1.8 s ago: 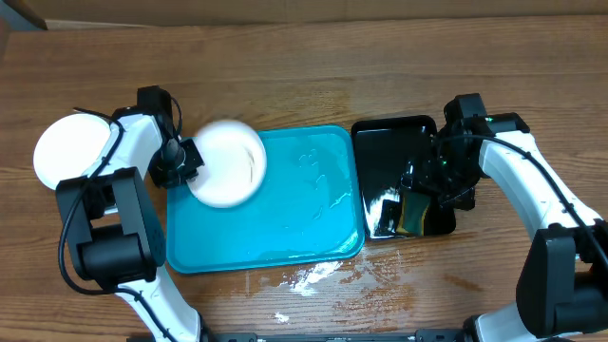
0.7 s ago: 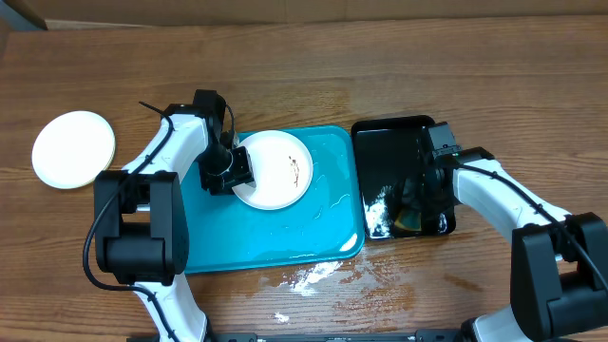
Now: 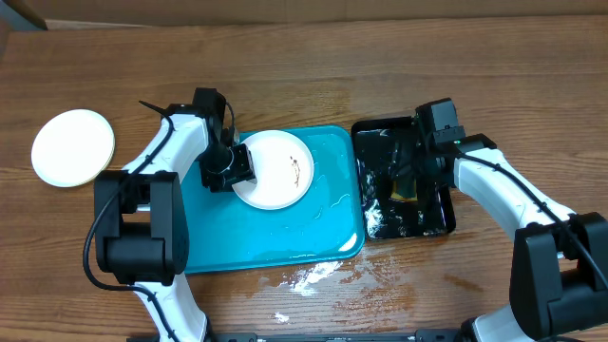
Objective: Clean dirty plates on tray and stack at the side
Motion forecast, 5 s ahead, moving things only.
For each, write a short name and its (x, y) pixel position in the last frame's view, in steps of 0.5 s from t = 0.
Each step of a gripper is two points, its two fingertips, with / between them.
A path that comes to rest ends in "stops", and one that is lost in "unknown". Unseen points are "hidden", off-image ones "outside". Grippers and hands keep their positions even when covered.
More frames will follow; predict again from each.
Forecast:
white plate: (273, 170) (273, 170) (273, 170) (274, 170) (277, 169) (283, 169) (285, 169) stops
green and yellow sponge: (404, 187) (403, 186) (400, 187) (398, 188) (398, 187) (399, 190) (398, 161) (399, 154) (398, 153) (404, 156) (411, 154)
robot's left gripper: (235, 188)/(255, 181) (235, 186)/(255, 179) (236, 186)/(257, 179) (232, 185)/(252, 178) (237, 174)/(240, 173) (244, 175)/(244, 175) (246, 172)/(246, 172) stops
robot's right gripper: (392, 162)/(422, 167) (393, 167)/(417, 170) (390, 186)/(418, 189) (384, 184)/(413, 186) (382, 180)/(412, 183) (398, 181)/(399, 181) (402, 150)/(403, 150) (417, 135)/(417, 135) (410, 130)/(410, 130) (421, 129)/(422, 130) (417, 141)/(417, 141)

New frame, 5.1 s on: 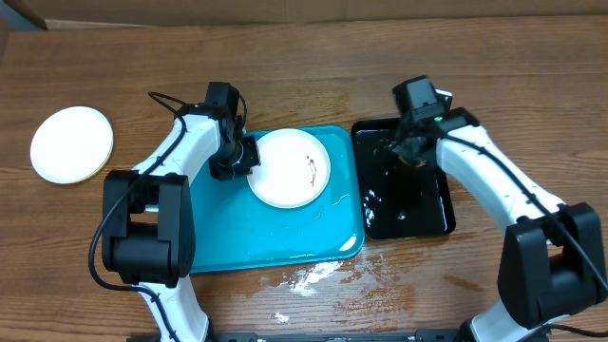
white plate: (289, 168) (295, 168) (298, 168) (300, 168) (301, 168) (300, 167) (299, 167) (298, 168) (297, 168) stops
green and yellow sponge: (412, 153) (340, 145) (331, 159) (321, 172) (320, 178) (326, 174) (316, 144) (307, 133) (301, 128) (302, 134) (312, 132)
robot's left gripper: (249, 171)/(249, 171) (253, 182)/(265, 177) (262, 173)/(262, 173) (261, 173)/(263, 173) (262, 173)/(262, 173) (260, 174)/(260, 174) stops
robot's right gripper: (419, 144)/(419, 144) (338, 146)/(339, 146) (312, 162)/(312, 162) (311, 171)/(334, 162) (323, 183)/(324, 183) (331, 170)/(331, 170) (327, 157)/(327, 157) (320, 147)/(321, 147) (312, 144)/(313, 144) (311, 151)/(312, 151) (317, 135)/(317, 135)

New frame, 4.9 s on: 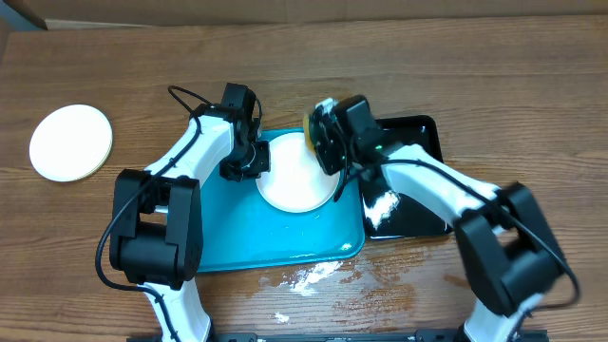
white plate: (297, 173) (297, 173) (297, 172) (298, 172) (298, 173) (297, 177) (296, 181) (295, 185) (296, 169) (304, 138) (343, 111)
green and yellow sponge: (313, 132) (305, 130) (295, 147) (309, 127) (341, 117) (379, 141) (387, 159) (395, 177) (404, 204) (410, 211) (415, 205)
robot's left gripper: (257, 174)/(257, 174) (257, 174)/(257, 174) (257, 174)/(257, 174) (257, 173)/(257, 173) (257, 173)/(257, 173) (253, 193)/(269, 190) (272, 200)/(273, 200) (252, 192)/(253, 192) (254, 168)/(254, 168) (256, 129)/(257, 129) (306, 103)/(306, 103)
robot's right gripper: (319, 147)/(319, 146) (311, 146)/(311, 146) (304, 163)/(304, 163) (324, 151)/(324, 151) (356, 124)/(357, 124) (379, 153)/(380, 153) (385, 163)/(387, 163) (397, 186)/(398, 186) (411, 206)/(411, 206) (393, 215)/(423, 220) (416, 173)/(446, 183)

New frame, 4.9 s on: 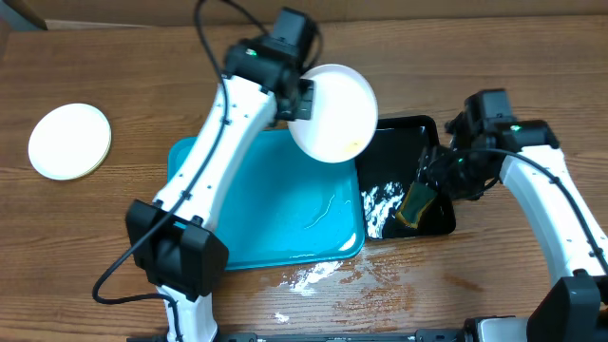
white plate: (333, 113) (386, 103) (403, 101) (405, 110) (400, 115) (382, 117) (370, 126) (373, 131) (371, 143) (376, 149) (381, 155)
green and yellow sponge: (415, 205) (416, 204) (416, 204) (416, 204) (416, 204) (415, 205) (409, 211) (411, 199) (401, 123) (403, 111) (405, 99)
robot's left gripper: (292, 106)/(292, 106) (359, 90)/(359, 90) (360, 89)/(360, 89) (373, 102)/(373, 102) (370, 101)/(370, 101) (336, 87)/(336, 87) (331, 101)/(332, 101) (335, 108)/(335, 108) (336, 118)/(336, 118) (347, 129)/(347, 129) (347, 130)/(347, 130)
robot's right gripper: (413, 177)/(442, 187) (415, 168)/(444, 178) (427, 139)/(439, 145) (425, 112)/(425, 112) (414, 137)/(414, 137) (413, 168)/(423, 174) (402, 203)/(426, 211) (412, 192)/(413, 193) (401, 121)/(402, 122) (393, 94)/(394, 94) (403, 100)/(404, 100)

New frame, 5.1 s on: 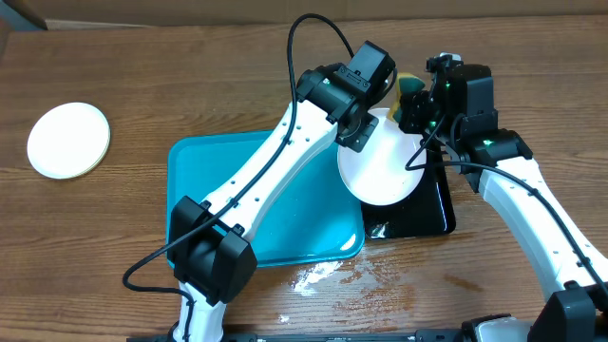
white plate: (382, 157) (374, 150) (376, 145) (398, 142) (392, 134) (367, 114) (388, 91) (388, 92) (376, 89) (287, 88) (129, 94)
green and yellow sponge: (406, 97) (416, 108) (382, 114) (371, 121) (365, 122) (406, 182) (420, 203) (419, 203) (418, 203) (413, 204) (410, 212)
robot's left gripper: (346, 129)/(346, 129) (337, 124)/(337, 124) (340, 119)/(340, 119) (360, 117)/(360, 117) (353, 109)/(353, 109) (331, 92)/(331, 92) (351, 79)/(351, 79) (364, 81)/(364, 81) (366, 80)/(366, 80) (240, 78)/(240, 78) (81, 111)/(81, 111)
robot's right gripper: (405, 101)/(405, 101) (417, 112)/(417, 112) (380, 115)/(381, 115) (370, 120)/(371, 121) (366, 122)/(366, 122) (409, 180)/(410, 180) (425, 198)/(425, 198) (424, 197)/(425, 197) (424, 197)/(425, 197) (413, 198)/(414, 198) (410, 209)/(417, 210)

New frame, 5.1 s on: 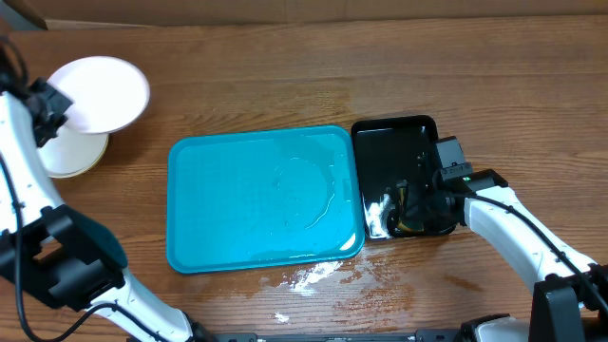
white plate: (97, 95) (84, 114) (71, 133) (65, 135) (61, 133) stops
robot's left gripper: (59, 122)/(59, 122) (12, 162)/(12, 162) (27, 163)/(27, 162) (68, 130)/(79, 100) (191, 90)/(217, 63) (200, 94)/(236, 73) stops
robot's right gripper: (407, 208)/(420, 210) (398, 206)/(427, 211) (397, 203)/(426, 208) (388, 155)/(432, 158) (389, 153)/(433, 157) (398, 152)/(444, 155) (528, 175)/(587, 184) (482, 180)/(533, 180) (450, 192)/(498, 192) (446, 194)/(498, 190) (445, 194)/(498, 190)

